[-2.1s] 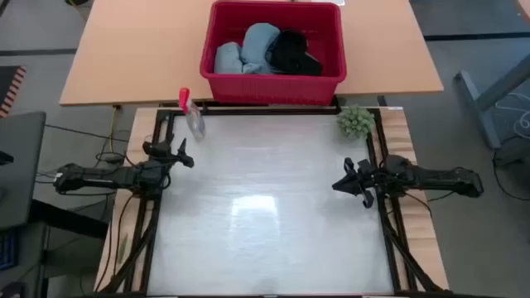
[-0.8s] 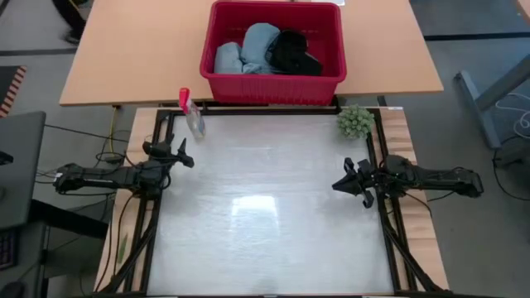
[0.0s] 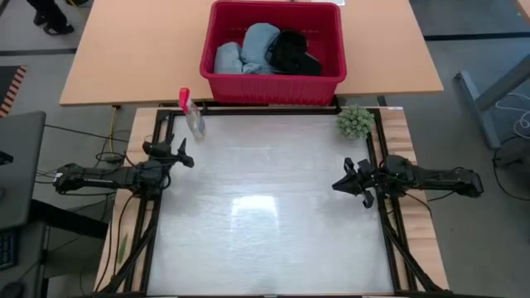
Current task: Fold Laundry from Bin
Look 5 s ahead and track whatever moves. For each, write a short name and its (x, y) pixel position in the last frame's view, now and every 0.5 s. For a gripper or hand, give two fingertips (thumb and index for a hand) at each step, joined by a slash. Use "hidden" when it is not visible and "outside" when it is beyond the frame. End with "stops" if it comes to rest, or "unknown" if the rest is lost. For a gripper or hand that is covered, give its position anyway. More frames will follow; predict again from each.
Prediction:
hand on the left: outside outside outside outside outside outside (221, 257)/(201, 244) (228, 243)/(209, 230) (232, 246)/(216, 231) (228, 243)/(214, 229) (224, 239)/(214, 228)
robot's left gripper: (175, 134)/(186, 138) (176, 134)/(187, 138) (191, 143)/(194, 140) (196, 140)/(197, 138) (199, 125)/(204, 127) (219, 84)/(229, 92) (230, 34)/(240, 39) (230, 45)/(241, 48) (238, 64)/(247, 67) (231, 59)/(241, 64) (226, 58)/(236, 63)
robot's right gripper: (333, 189)/(332, 187) (333, 189)/(332, 187) (345, 162)/(344, 159) (360, 132)/(360, 130) (324, 129)/(325, 127) (298, 130)/(299, 128) (297, 129)/(299, 126) (299, 126)/(303, 121) stops

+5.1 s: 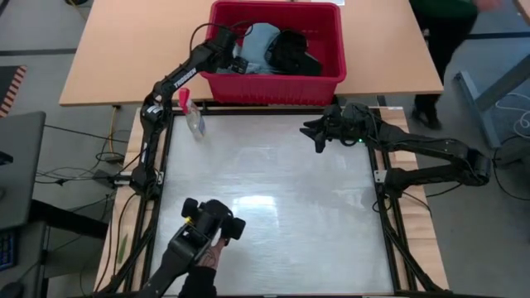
light blue jeans: (247, 51) (247, 51) (250, 35) (248, 32) (243, 52) (247, 96) (262, 116) (263, 128) (265, 137) stops
hand on the left: (223, 238)/(214, 228) (214, 234)/(207, 225) (207, 231)/(195, 222) outside outside outside outside outside outside outside outside
robot's left gripper: (224, 60)/(234, 64) (228, 60)/(228, 60) (229, 2)/(229, 2) outside outside (208, 136)/(208, 136) (245, 148)/(245, 148) (246, 175)/(246, 175) (223, 189)/(221, 196) (212, 190)/(211, 197) (209, 190)/(209, 197)
robot's right gripper: (299, 129)/(303, 123) (300, 130)/(303, 124) (306, 125)/(308, 118) (307, 115)/(308, 107) (323, 107)/(323, 96) (327, 120)/(326, 108) (320, 131)/(320, 120) (299, 156)/(300, 147) (274, 182)/(277, 173) (248, 182)/(250, 174) (239, 186)/(241, 176)

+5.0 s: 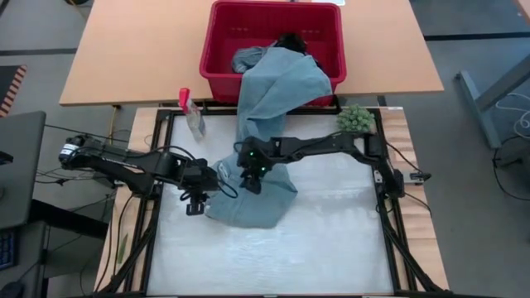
light blue jeans: (267, 139) (269, 139) (270, 139) (272, 139) (272, 138) (272, 137) (271, 136) (270, 135) (269, 135) (267, 102) (266, 83)
robot's left gripper: (209, 190)/(209, 197) (204, 189)/(203, 196) (219, 199)/(216, 206) (222, 204)/(217, 213) (224, 209)/(217, 218) (229, 204)/(229, 204) (210, 136)/(210, 136) (176, 148)/(176, 148) (101, 132)/(101, 132) (105, 94)/(105, 94) (201, 1)/(201, 1)
robot's right gripper: (239, 186)/(241, 176) (248, 193)/(248, 192) (280, 208)/(280, 206) (287, 205)/(287, 203) (283, 201)/(284, 199) (287, 202)/(288, 200) (347, 130)/(347, 128) (395, 146)/(394, 142) (444, 118)/(445, 113) (422, 49)/(425, 44) outside

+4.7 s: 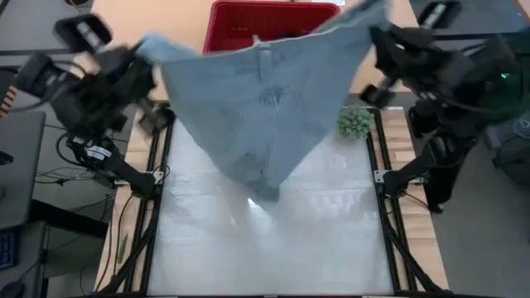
light blue jeans: (263, 95) (267, 76) (268, 74) (266, 119) (264, 165) (262, 188) (258, 201) (256, 207) stops
robot's left gripper: (147, 42)/(147, 42) outside outside (199, 105)/(199, 105) (213, 197)/(213, 197) (208, 234)/(208, 234) (199, 237)/(199, 237) (194, 232)/(194, 232) (186, 240)/(186, 240) (186, 241)/(186, 241) (182, 238)/(182, 238)
robot's right gripper: (382, 14)/(385, 11) outside outside (343, 114)/(342, 112) (325, 192)/(324, 190) (318, 229)/(318, 227) (309, 233)/(308, 222) (267, 147)/(274, 140) (260, 132)/(267, 126) (267, 141)/(272, 135) (267, 120)/(267, 119)

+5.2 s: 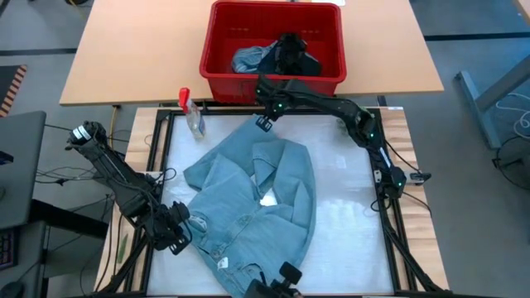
robot's left gripper: (183, 237)/(183, 237) (184, 235)/(184, 235) (185, 234)/(185, 234) (190, 230)/(190, 230) (189, 229)/(189, 229) (183, 235)/(183, 235) (166, 240)/(166, 240) (162, 241)/(162, 241) (154, 239)/(156, 241) (159, 233)/(166, 240) (198, 209)/(203, 216)
robot's right gripper: (269, 116)/(269, 116) (262, 132)/(269, 125) (268, 140)/(275, 132) (276, 135)/(276, 134) (295, 110)/(296, 110) (287, 122)/(288, 121) (309, 113)/(310, 112) (338, 91)/(340, 90) (325, 90)/(328, 87) (299, 120)/(304, 111) (297, 142)/(302, 134)

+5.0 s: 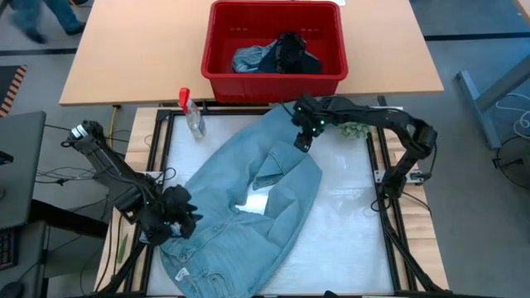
light blue jeans: (244, 203) (244, 203) (244, 203) (244, 203) (246, 202) (249, 198) (252, 195) (249, 198) (245, 200) stops
robot's left gripper: (198, 209)/(203, 216) (204, 200)/(209, 208) (203, 201)/(208, 209) (208, 206)/(213, 214) (210, 208)/(215, 216) (212, 199)/(218, 205) (214, 193)/(220, 200) (214, 193)/(219, 200) (209, 197)/(215, 204) (239, 181)/(245, 187) (258, 162)/(263, 163)
robot's right gripper: (297, 142)/(302, 134) (293, 156)/(297, 149) (299, 166)/(301, 161) (294, 153)/(298, 148) (295, 171)/(301, 163) (306, 159)/(307, 158) (337, 123)/(338, 122) (288, 151)/(292, 148) (289, 149)/(299, 144) (293, 136)/(305, 131) (300, 138)/(311, 131)

